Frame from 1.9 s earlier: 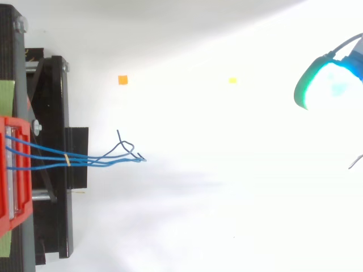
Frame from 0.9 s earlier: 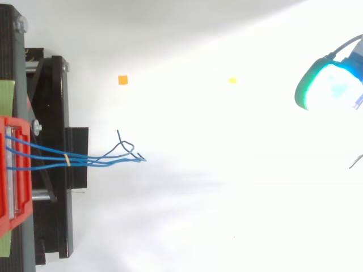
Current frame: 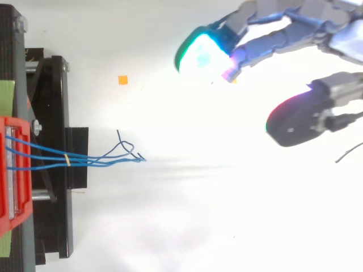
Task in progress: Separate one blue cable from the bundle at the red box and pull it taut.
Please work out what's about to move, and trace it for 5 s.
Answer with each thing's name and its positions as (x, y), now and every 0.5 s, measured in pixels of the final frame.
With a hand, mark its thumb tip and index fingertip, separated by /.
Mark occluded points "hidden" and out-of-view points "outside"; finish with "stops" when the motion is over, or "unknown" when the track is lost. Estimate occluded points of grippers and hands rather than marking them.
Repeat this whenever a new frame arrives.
blue cable: (79, 155) (79, 155) (79, 155) (79, 155) (79, 155) (79, 155) (79, 155) (81, 164) (82, 173) (82, 180) (84, 188)
blue cable: (79, 160) (79, 160) (79, 160) (79, 160) (79, 160) (79, 160) (79, 160) (80, 168) (81, 175) (81, 181) (82, 187)
blue cable with yellow tie: (78, 165) (78, 165) (78, 165) (78, 165) (78, 165) (78, 165) (78, 165) (79, 172) (80, 179) (81, 186) (82, 193)
robot hand with glowing fingertips: (268, 126)/(191, 79) (193, 128)/(136, 84) (149, 142)/(109, 100) (134, 151)/(97, 114) (119, 159)/(85, 127) (105, 170)/(74, 142) (99, 189)/(69, 162) (95, 198)/(65, 175) (90, 207)/(61, 189) (87, 212)/(59, 198) (85, 213)/(59, 203)

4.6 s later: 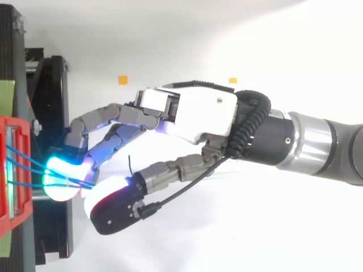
blue cable: (82, 181) (84, 189) (85, 194) (87, 196) (87, 194) (86, 191) (87, 186) (88, 180) (90, 174) (91, 177) (93, 181)
blue cable: (81, 182) (82, 189) (83, 193) (85, 196) (85, 194) (84, 194) (84, 190) (86, 185) (88, 178) (89, 181) (90, 185)
blue cable with yellow tie: (81, 187) (82, 195) (83, 199) (85, 202) (85, 201) (85, 203) (85, 203) (86, 198) (87, 193) (88, 196) (90, 201)
robot hand with glowing fingertips: (87, 212)/(59, 198) (85, 214)/(59, 205) (87, 223)/(59, 209) (92, 226)/(62, 212) (91, 218)/(66, 212) (93, 220)/(72, 212) (96, 222)/(80, 211) (95, 212)/(82, 206) (95, 204)/(85, 200) (91, 208)/(81, 202) (95, 216)/(85, 206)

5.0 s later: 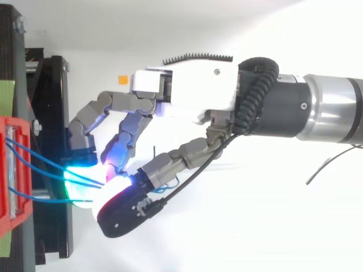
blue cable: (93, 181) (95, 176) (97, 172) (100, 167) (100, 166) (100, 164) (100, 165) (103, 171) stops
blue cable: (90, 185) (92, 183) (93, 181) (96, 174) (96, 175) (95, 175) (95, 173) (96, 185) (90, 192) (85, 194) (81, 194)
blue cable with yellow tie: (90, 201) (90, 202) (90, 202) (92, 196) (92, 200) (91, 201) (90, 207) (90, 210) (80, 220) (75, 225) (72, 226)
robot hand with glowing fingertips: (95, 216)/(85, 206) (109, 216)/(98, 202) (123, 215)/(111, 199) (122, 207)/(118, 197) (133, 214)/(123, 197) (142, 219)/(124, 194) (111, 185)/(118, 192) (124, 199)/(118, 192) (119, 198)/(118, 198) (117, 195)/(119, 198) (115, 192)/(120, 195)

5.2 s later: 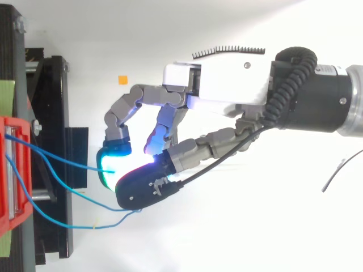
blue cable: (106, 171) (107, 172) (107, 173) (108, 173) (109, 174) (109, 174) (109, 175) (111, 174) stops
robot hand with glowing fingertips: (115, 190)/(120, 194) (116, 190)/(119, 196) (118, 190)/(117, 199) (121, 190)/(117, 200) (124, 190)/(120, 201) (128, 190)/(122, 201) (128, 192)/(123, 203) (128, 190)/(123, 201) (128, 188)/(123, 199) (129, 188)/(124, 198) (133, 188)/(130, 196)

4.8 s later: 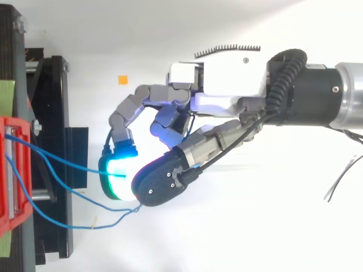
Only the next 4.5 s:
robot hand with glowing fingertips: (130, 189)/(126, 198) (139, 188)/(138, 194) (145, 187)/(145, 192) (141, 187)/(141, 193) (140, 192)/(139, 196) (139, 196)/(137, 198) stops

